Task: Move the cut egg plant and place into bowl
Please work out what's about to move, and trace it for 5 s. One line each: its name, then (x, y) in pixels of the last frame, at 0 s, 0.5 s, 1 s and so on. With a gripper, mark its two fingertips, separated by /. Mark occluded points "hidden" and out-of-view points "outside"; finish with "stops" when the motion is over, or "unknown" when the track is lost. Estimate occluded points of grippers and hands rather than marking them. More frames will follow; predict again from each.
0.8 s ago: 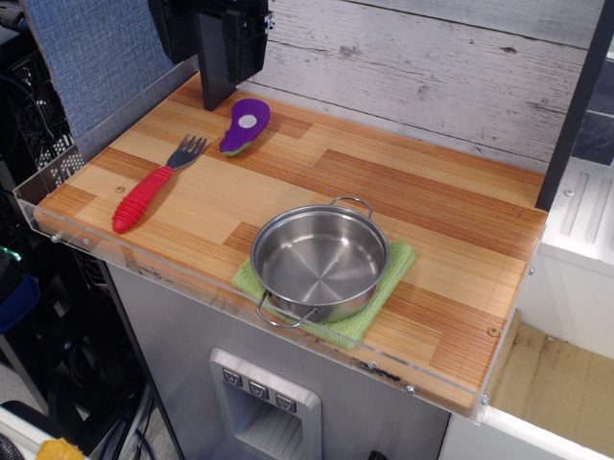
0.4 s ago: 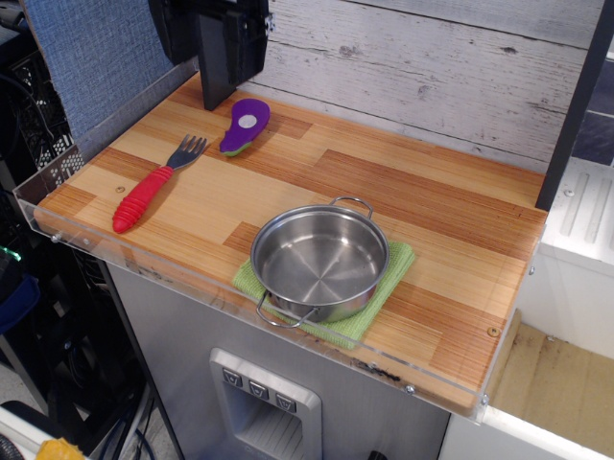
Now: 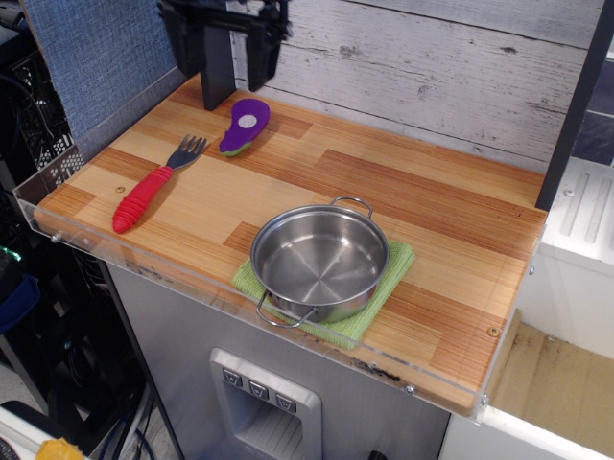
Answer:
purple cut eggplant: (246, 126) (246, 126) (246, 126) (244, 126) (245, 113) (256, 93) (282, 138) (292, 220) (307, 250) (313, 257) (313, 257)
black robot gripper: (189, 77)/(255, 90) (221, 94)/(282, 106) (216, 134)/(266, 146) (219, 137)/(259, 147) (222, 126)/(258, 135) (231, 106)/(269, 115) (255, 152)/(291, 166) (262, 237)/(297, 256) (265, 259)/(311, 284) (246, 202)/(302, 233) (201, 113)/(260, 133)

